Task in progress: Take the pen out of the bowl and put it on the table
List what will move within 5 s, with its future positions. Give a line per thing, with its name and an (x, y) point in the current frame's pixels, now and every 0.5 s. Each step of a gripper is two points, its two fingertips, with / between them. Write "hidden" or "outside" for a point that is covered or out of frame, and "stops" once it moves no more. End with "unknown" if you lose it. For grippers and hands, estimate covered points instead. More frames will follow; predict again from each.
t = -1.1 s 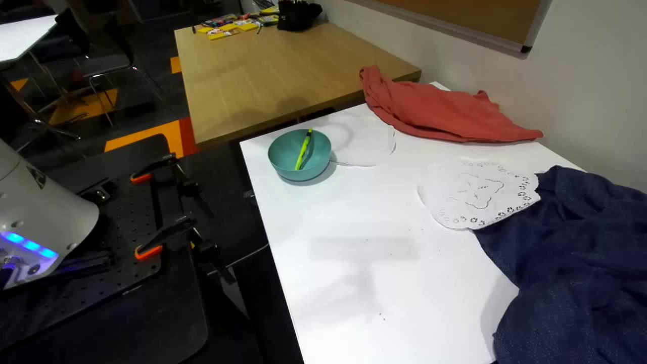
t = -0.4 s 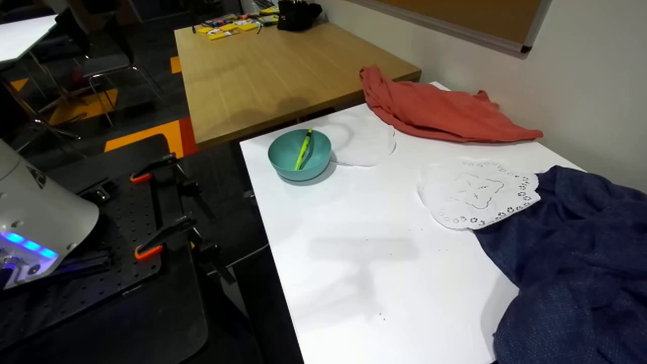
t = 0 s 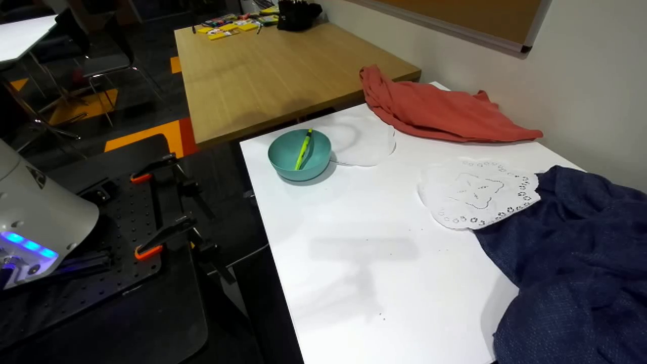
yellow highlighter pen: (303, 150) (303, 150) (303, 150) (303, 150) (303, 150) (303, 150) (303, 149) (304, 147) (307, 133) (323, 118) (338, 131)
gripper: (251, 0)/(225, 11) (273, 53)/(247, 52) (289, 96)/(263, 88) (300, 124)/(276, 114) (311, 138)/(286, 128) (317, 147)/(293, 138) (313, 151)/(299, 146) (308, 148)/(304, 147) (313, 129)/(309, 128) (334, 111)/(330, 110) (347, 129)/(344, 127)

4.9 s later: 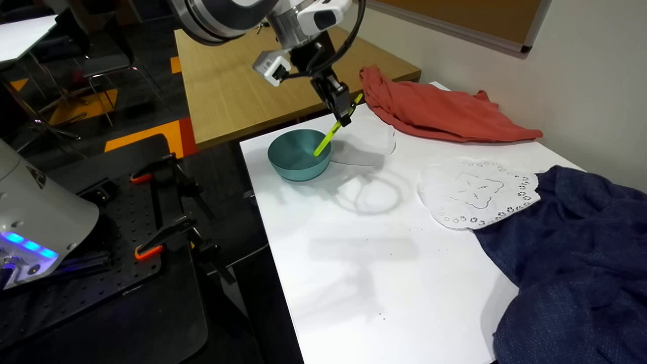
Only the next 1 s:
yellow highlighter pen: (339, 125) (337, 148) (346, 191)
gripper: (347, 123)/(344, 121) (345, 147)/(342, 145) (350, 163)/(343, 156)

